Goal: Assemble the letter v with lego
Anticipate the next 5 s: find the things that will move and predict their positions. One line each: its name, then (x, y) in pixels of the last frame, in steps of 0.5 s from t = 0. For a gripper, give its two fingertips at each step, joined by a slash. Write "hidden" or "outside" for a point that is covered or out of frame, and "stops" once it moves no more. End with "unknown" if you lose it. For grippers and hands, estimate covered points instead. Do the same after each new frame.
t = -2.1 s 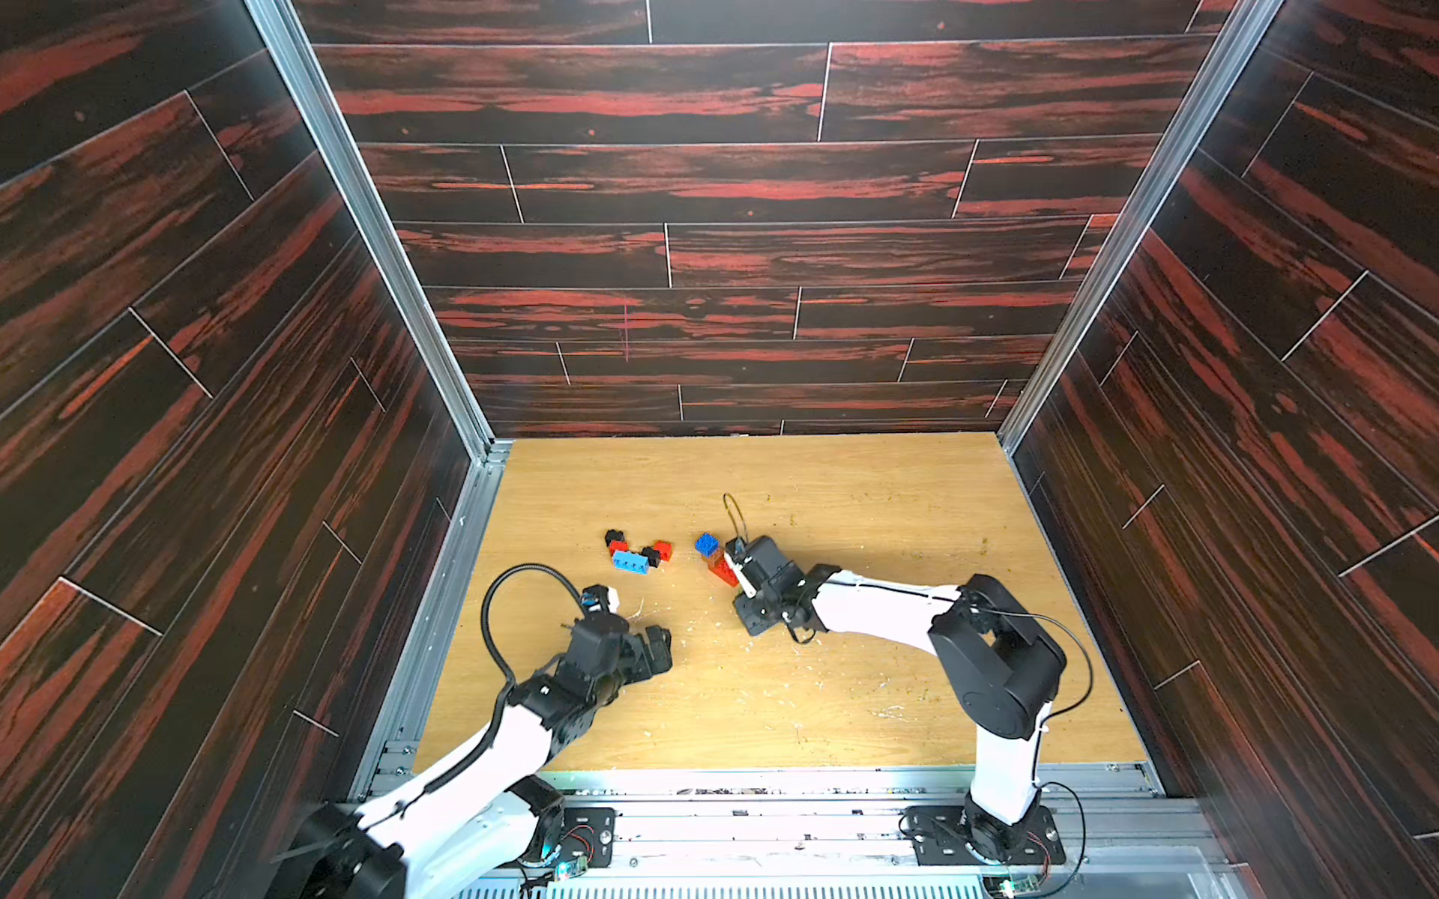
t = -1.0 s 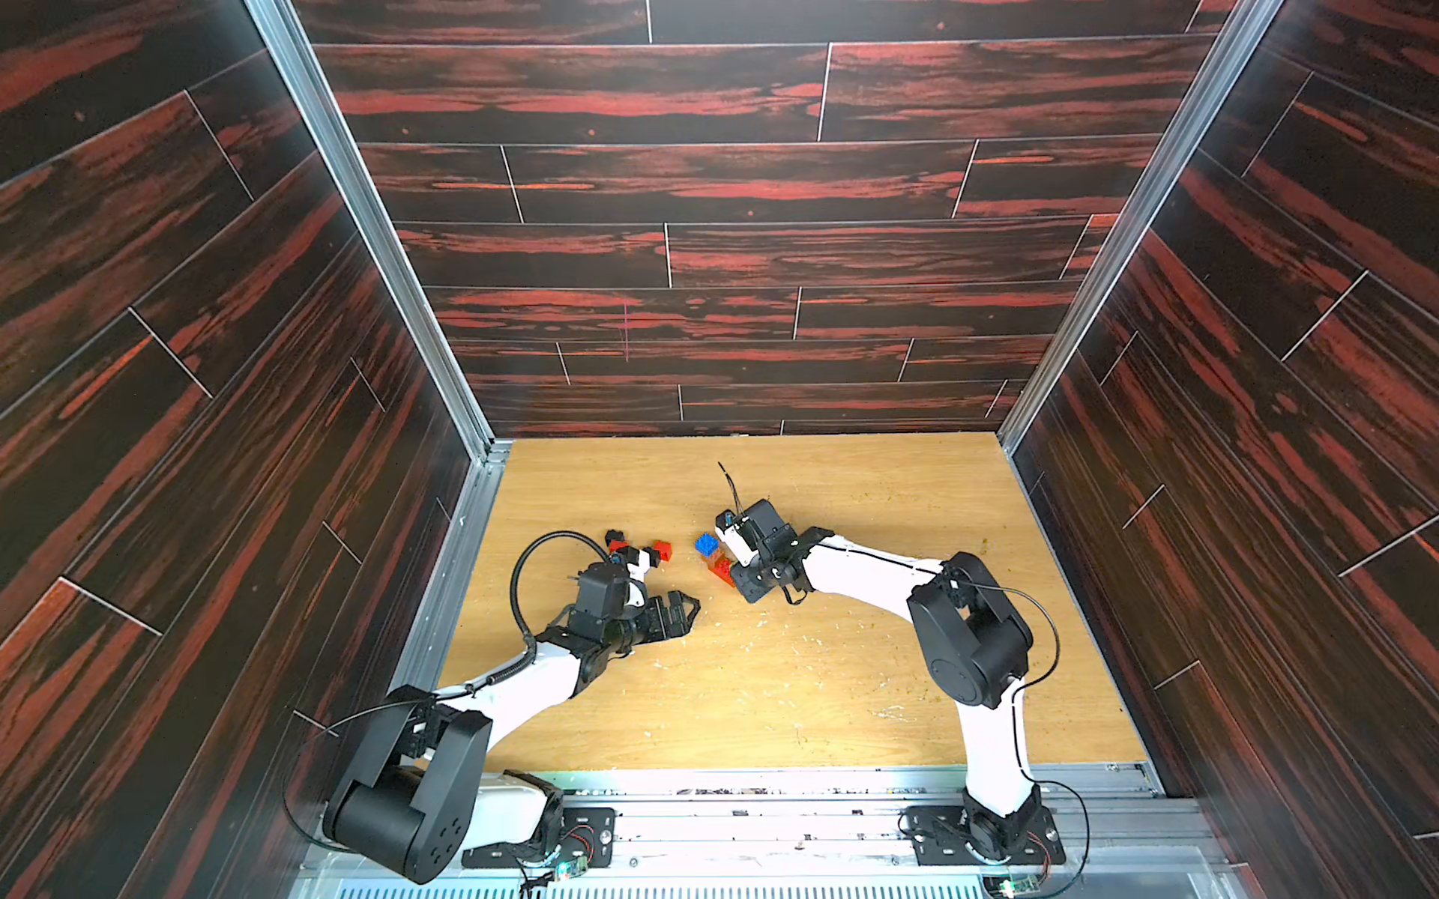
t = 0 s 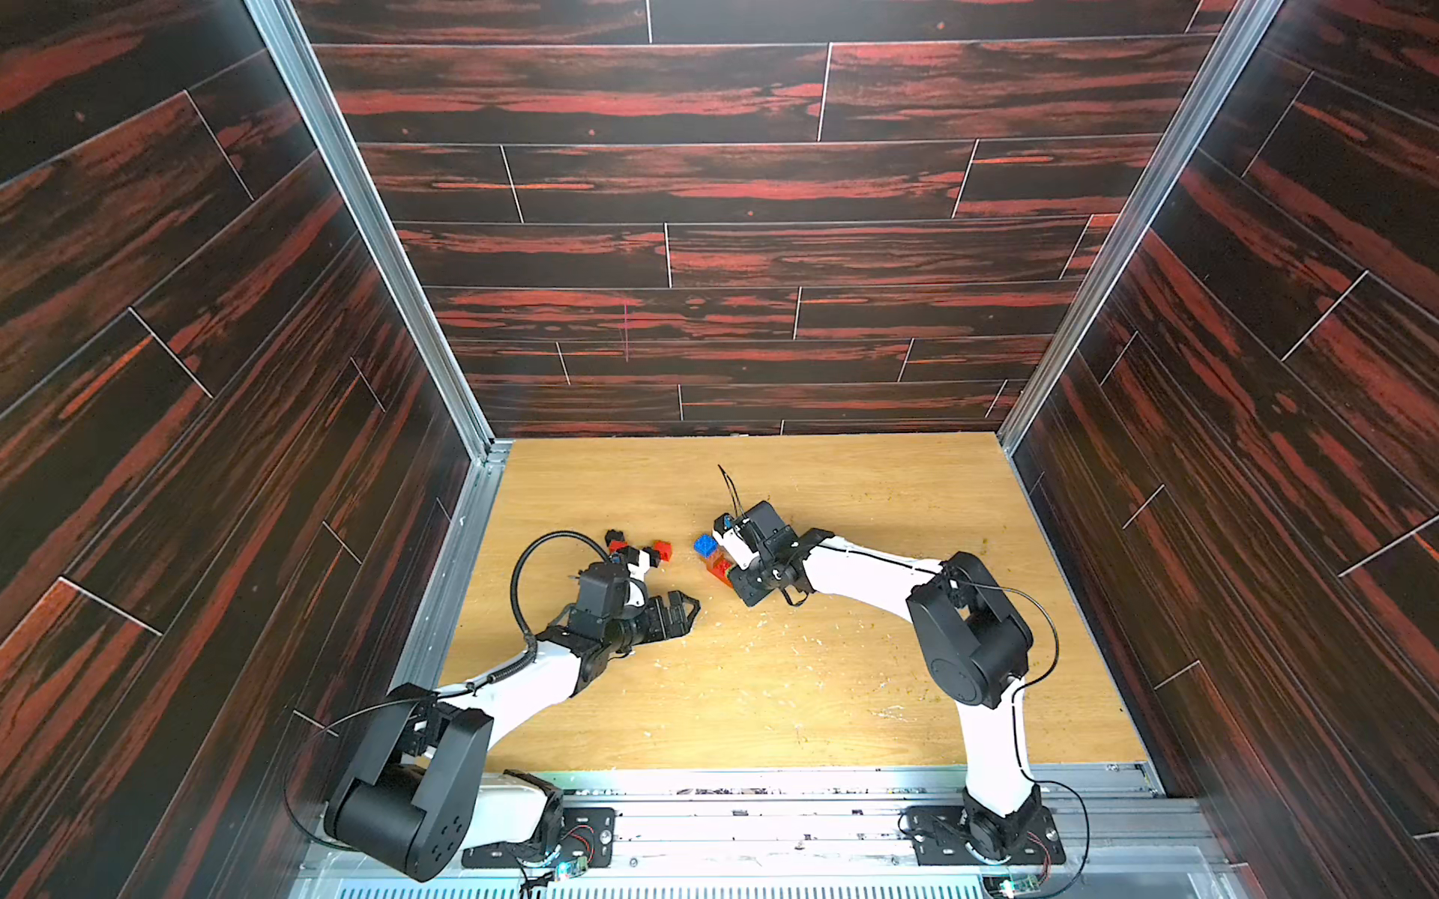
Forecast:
right gripper: (733, 582)/(749, 573) (733, 582)/(749, 573) (733, 581)/(749, 572) (734, 580)/(749, 571) (735, 580)/(751, 571) (735, 580)/(751, 571) (735, 580)/(751, 571) (735, 582)/(751, 573) (731, 595)/(747, 590) (720, 631)/(738, 644) (712, 641)/(732, 659)

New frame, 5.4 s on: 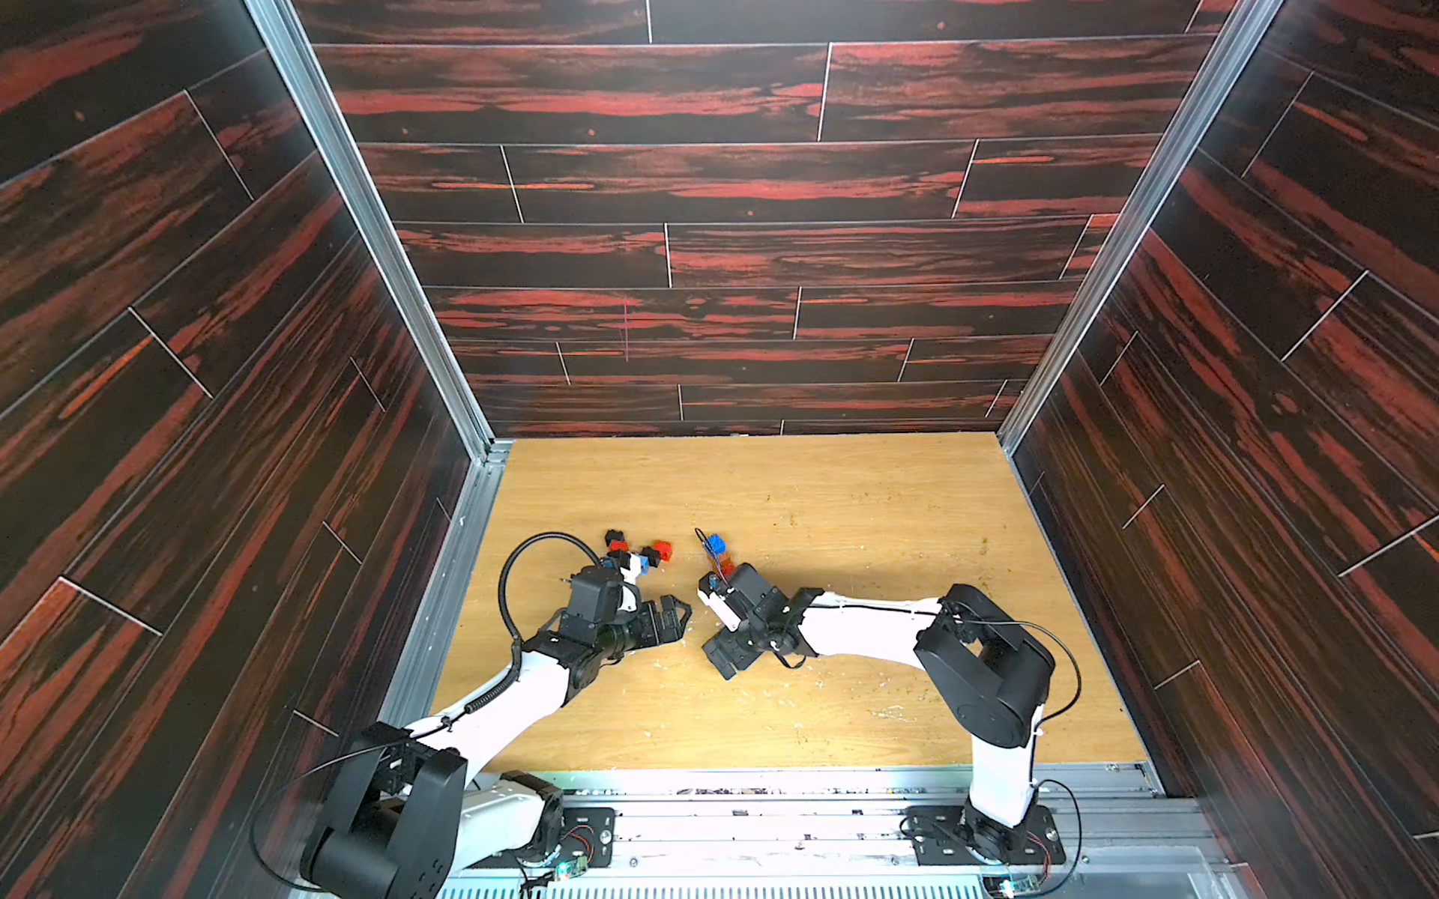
right gripper: (706, 650)/(726, 672) (710, 644)/(726, 666) (716, 641)/(732, 663) (719, 641)/(735, 661) (722, 635)/(738, 652) (733, 607)/(749, 611) (740, 584)/(755, 578) stops

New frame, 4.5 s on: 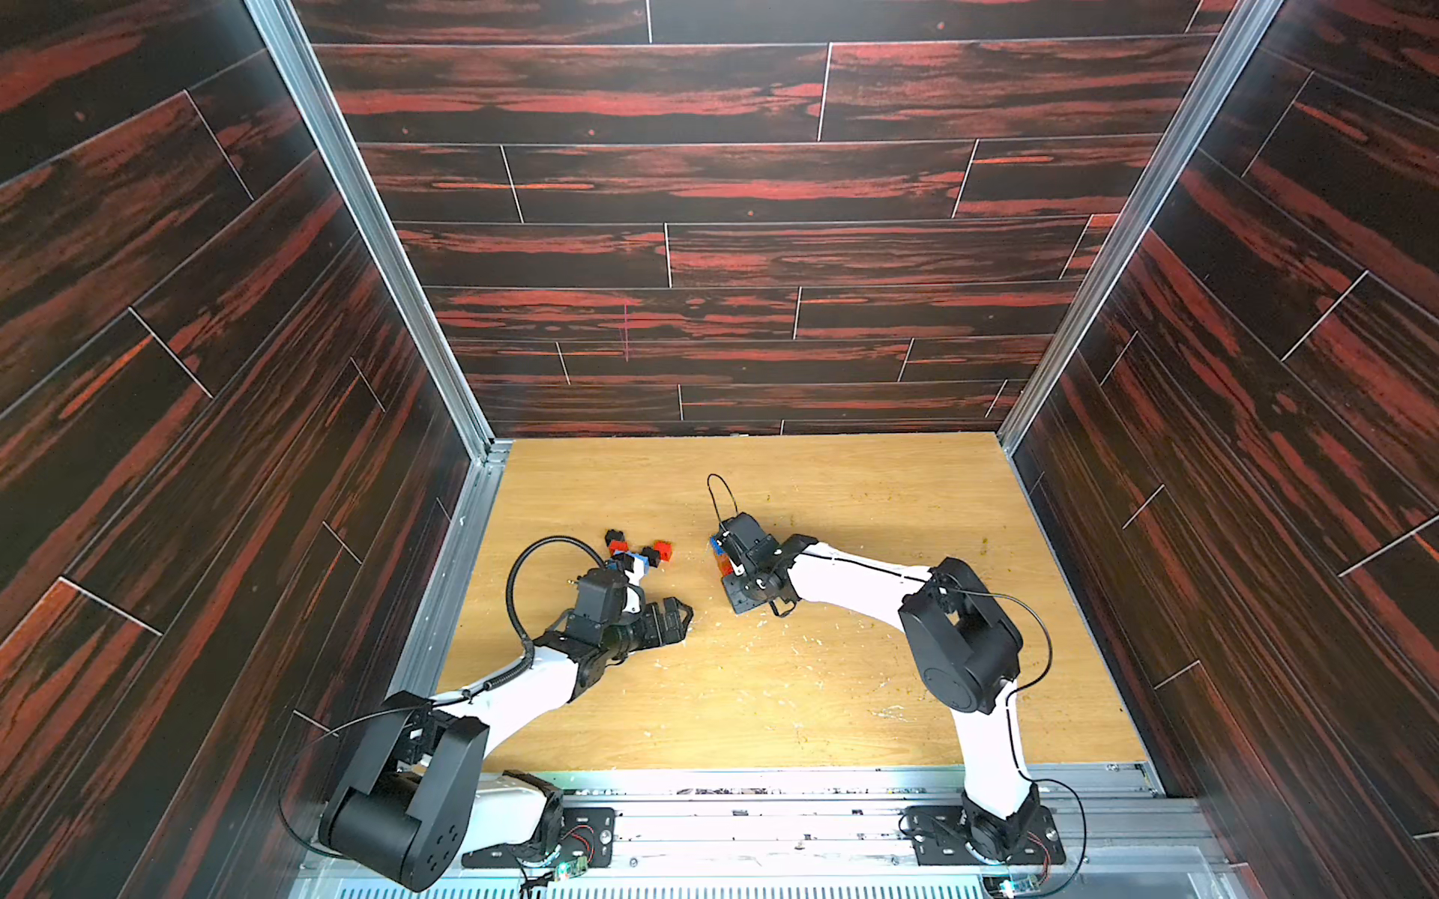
left gripper: (684, 634)/(693, 611) (684, 634)/(693, 611) (683, 634)/(692, 611) (682, 636)/(691, 611) (680, 636)/(689, 613) (677, 638)/(686, 614) (676, 638)/(685, 614) (682, 637)/(689, 611) (703, 633)/(704, 602) (724, 620)/(724, 590) (745, 605)/(745, 577)
right gripper: (728, 587)/(747, 580) (728, 585)/(747, 578) (722, 576)/(740, 570) (722, 581)/(740, 574) (723, 599)/(735, 584) (709, 600)/(721, 577) (694, 587)/(708, 563) (699, 573)/(710, 549) (738, 559)/(744, 536) (787, 569)/(791, 544) (839, 587)/(842, 559)

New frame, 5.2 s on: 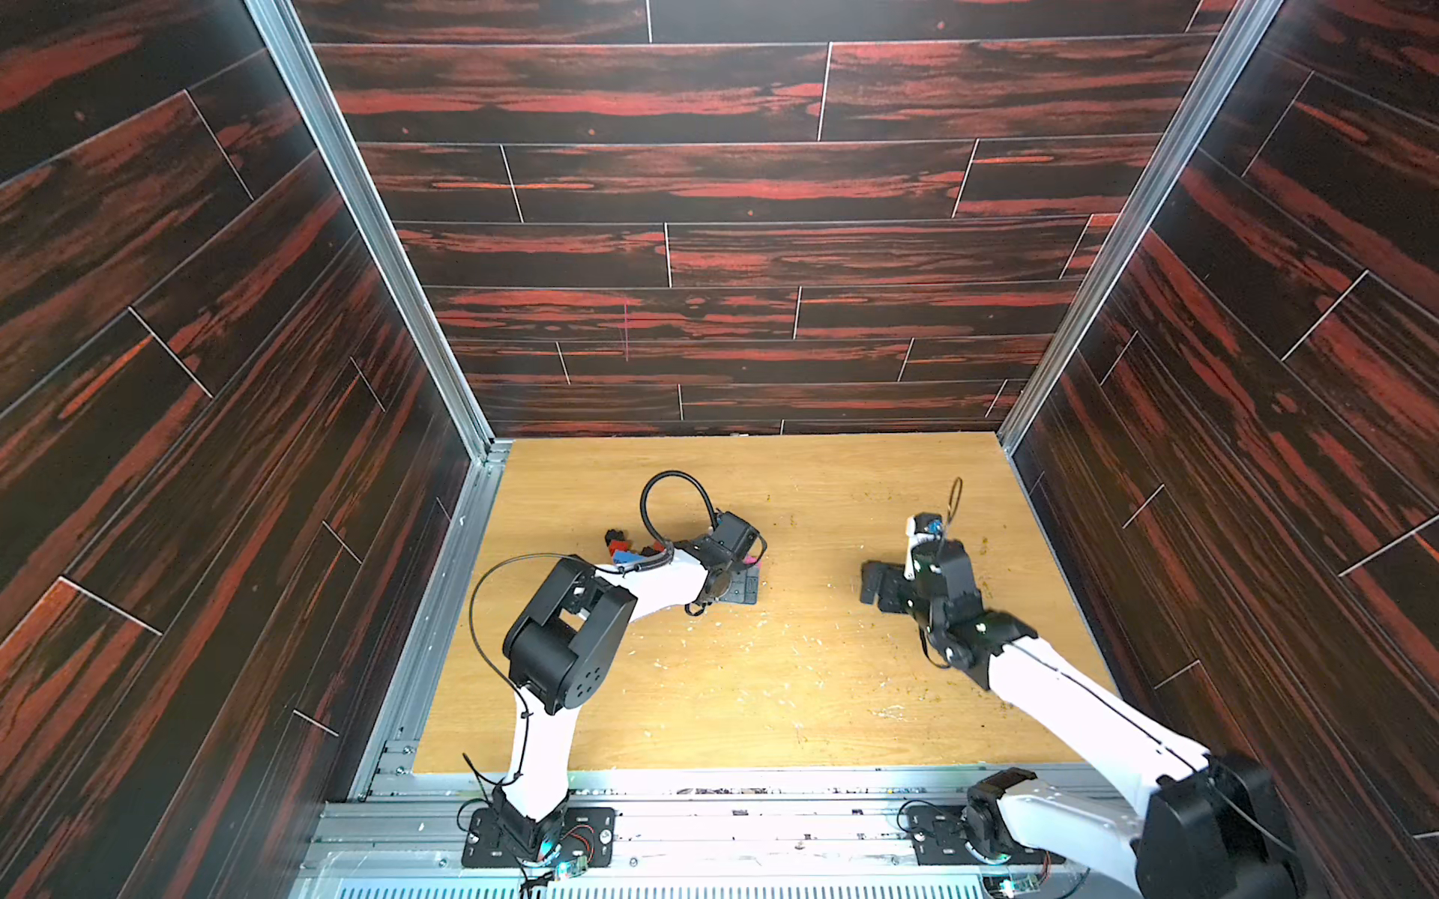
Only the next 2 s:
left gripper: (755, 598)/(755, 571) (648, 594)/(688, 571) (540, 591)/(621, 571) (504, 582)/(582, 562) (495, 582)/(569, 560)
right gripper: (863, 596)/(866, 566) (893, 592)/(901, 560) (922, 589)/(935, 553) (933, 589)/(949, 553) (933, 589)/(949, 553)

